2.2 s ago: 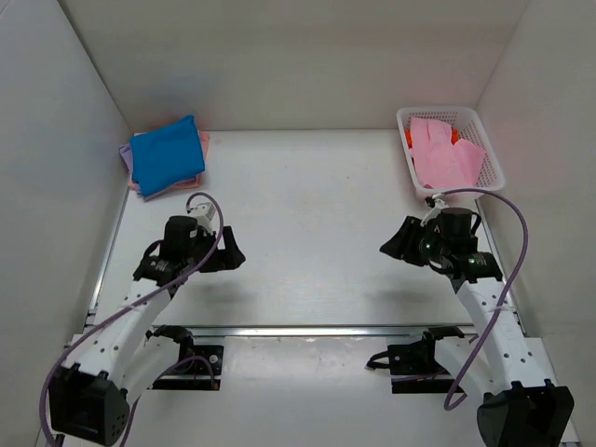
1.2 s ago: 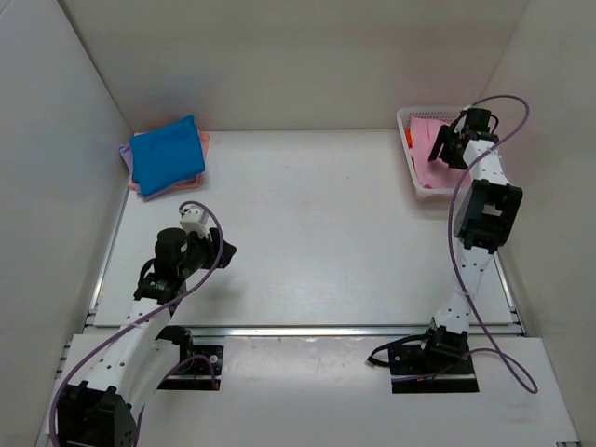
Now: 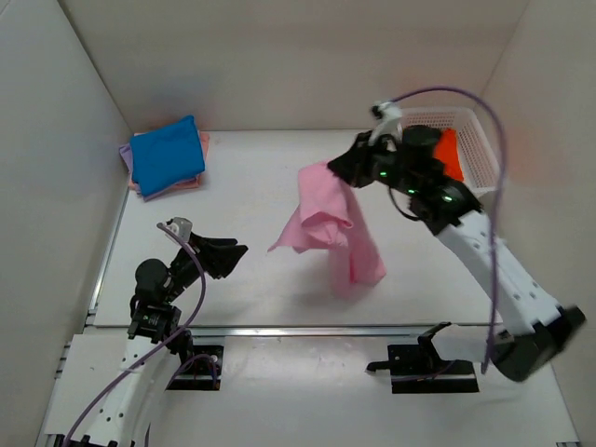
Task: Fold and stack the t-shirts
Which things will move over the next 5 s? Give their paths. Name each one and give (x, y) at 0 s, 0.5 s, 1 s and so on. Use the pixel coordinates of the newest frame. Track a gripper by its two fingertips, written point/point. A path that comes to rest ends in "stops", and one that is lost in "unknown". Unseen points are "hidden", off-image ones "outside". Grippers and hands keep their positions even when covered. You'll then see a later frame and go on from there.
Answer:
pink t-shirt: (333, 226) (311, 264) (311, 264) (317, 260) (344, 244) (359, 245) (359, 246) (359, 246) (313, 213) (325, 256) (316, 261)
robot's left gripper: (235, 240)/(246, 246) (243, 255)/(255, 258) (262, 260)/(277, 259) (287, 245)/(287, 245) (244, 177)/(244, 177) (294, 255)/(304, 256) (315, 263)/(331, 262) (328, 246)/(328, 246) (232, 156)/(232, 156) (191, 169)/(191, 169) (214, 194)/(218, 192)
robot's right gripper: (328, 165)/(328, 165) (333, 239)/(346, 238) (359, 271)/(373, 272) (357, 279)/(357, 279) (406, 196)/(406, 196) (372, 236)/(372, 236) (377, 235)/(377, 235) (377, 237)/(377, 237) (419, 187)/(419, 187) (475, 190)/(475, 190) (387, 165)/(389, 166)

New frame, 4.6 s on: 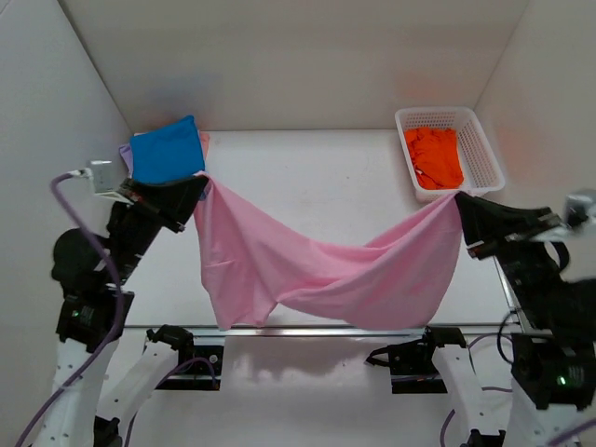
pink t-shirt: (330, 268) (312, 259) (304, 255) (305, 255) (306, 251) (302, 238) (300, 241) (300, 242) (315, 235) (327, 230) (328, 229)
robot's left gripper: (202, 176)/(202, 176) (209, 202)/(216, 196) (227, 243)/(239, 239) (239, 281)/(253, 277) (246, 270)/(246, 270) (232, 268)/(239, 266) (230, 275)/(243, 272) (237, 292)/(254, 289) (241, 276)/(258, 273) (240, 278)/(260, 275) (235, 270)/(254, 268)
robot's right gripper: (457, 186)/(457, 186) (384, 167)/(391, 169) (383, 221)/(393, 223) (374, 276)/(386, 277) (380, 268)/(380, 268) (389, 208)/(390, 209) (390, 223)/(400, 227) (379, 274)/(394, 278) (395, 270)/(395, 270) (410, 258)/(410, 258) (405, 258)/(405, 258)

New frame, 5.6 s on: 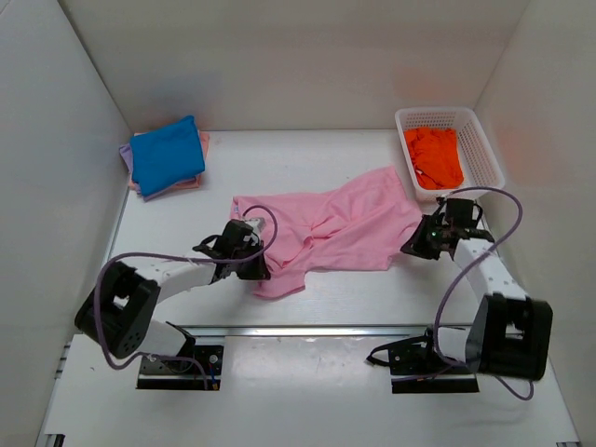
pink t-shirt: (328, 230) (315, 215) (316, 248) (295, 192) (291, 217) (285, 235) (290, 222) (300, 212) (308, 238) (297, 179) (309, 177)
robot's left gripper: (269, 274)/(269, 274) (188, 170)/(188, 170) (221, 173)/(221, 173) (196, 80)/(196, 80) (236, 219)/(236, 219) (237, 272)/(238, 272) (233, 255)/(233, 255) (186, 177)/(186, 177) (218, 200)/(218, 199) (213, 115)/(213, 115) (218, 158)/(218, 158)
robot's right gripper: (402, 248)/(402, 248) (443, 176)/(443, 176) (421, 163)/(421, 163) (424, 96)/(424, 96) (397, 211)/(397, 211) (386, 271)/(386, 271) (385, 254)/(385, 254) (437, 177)/(437, 177) (405, 185)/(405, 185) (400, 107)/(400, 107) (410, 160)/(410, 160)

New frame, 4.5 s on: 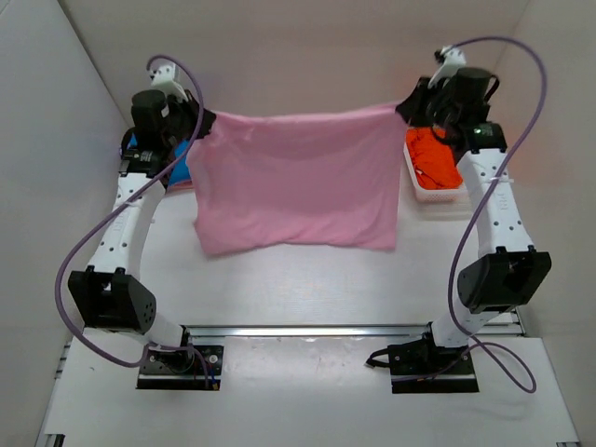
pink t-shirt: (297, 179) (309, 177) (310, 216) (306, 245) (299, 180) (305, 158) (299, 215) (300, 223) (300, 208) stops
robot's left gripper: (213, 114)/(213, 114) (218, 158)/(219, 158) (222, 225)/(223, 225) (222, 192)/(222, 192) (218, 111)/(219, 111) (221, 167)/(222, 167) (230, 265)/(231, 265) (232, 276)/(232, 275) (229, 234)/(231, 233) (220, 204)/(229, 199) (233, 233)/(244, 229)
robot's right gripper: (400, 107)/(400, 107) (410, 160)/(410, 160) (407, 230)/(407, 230) (407, 185)/(407, 185) (408, 112)/(408, 112) (415, 159)/(415, 159) (396, 256)/(396, 256) (393, 271)/(393, 271) (391, 229)/(391, 229) (388, 208)/(394, 210) (368, 225)/(368, 225)

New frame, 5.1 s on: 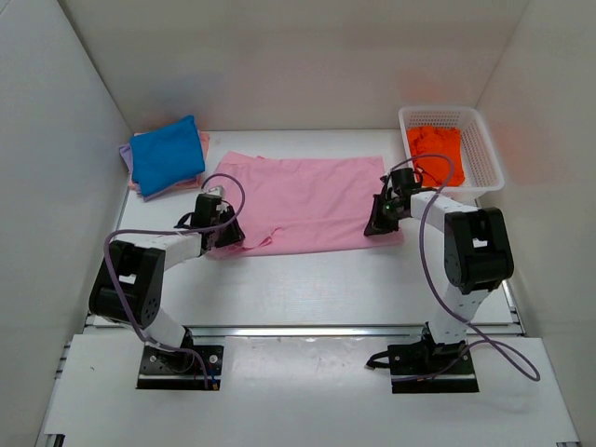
pink t-shirt: (301, 205) (301, 227) (304, 248) stops
robot's left gripper: (233, 239)/(244, 235) (231, 264)/(244, 262) (220, 251)/(230, 248) (210, 200)/(237, 196) (218, 184)/(243, 181) (232, 182)/(233, 182) (234, 187)/(234, 187) (234, 187)/(234, 187) (232, 181)/(232, 181) (221, 185)/(236, 184) (232, 184)/(242, 183)
robot's right gripper: (366, 232)/(366, 232) (363, 264)/(363, 264) (372, 277)/(374, 278) (371, 233)/(375, 235) (367, 228)/(369, 229) (373, 205)/(381, 209) (376, 190)/(389, 195) (383, 199)/(383, 199) (384, 195)/(384, 195) (380, 201)/(380, 201) (376, 201)/(376, 201)

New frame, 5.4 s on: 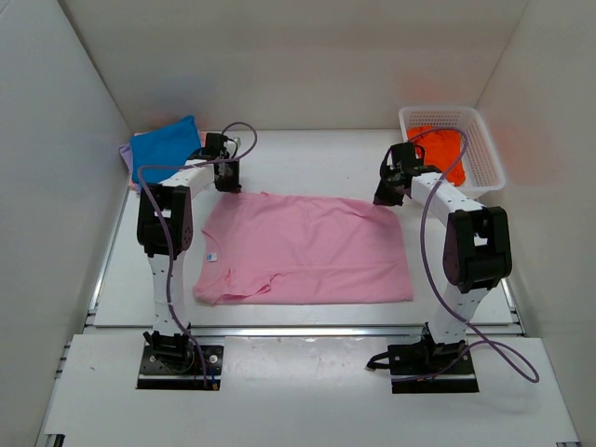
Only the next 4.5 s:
pink t-shirt: (304, 249) (304, 255) (304, 261) (304, 266) (304, 267) (304, 268) (304, 268) (302, 264) stops
robot's left gripper: (238, 190)/(239, 189) (236, 187)/(236, 187) (226, 201)/(226, 201) (219, 238)/(219, 238) (216, 252)/(216, 252) (212, 255)/(220, 254) (235, 262)/(239, 261) (234, 256)/(248, 254) (226, 237)/(241, 235) (231, 266)/(245, 265)
robot's right gripper: (375, 201)/(375, 201) (375, 203)/(375, 203) (383, 220)/(383, 220) (390, 249)/(390, 249) (392, 254)/(392, 254) (397, 237)/(401, 238) (382, 251)/(382, 251) (382, 255)/(382, 255) stops

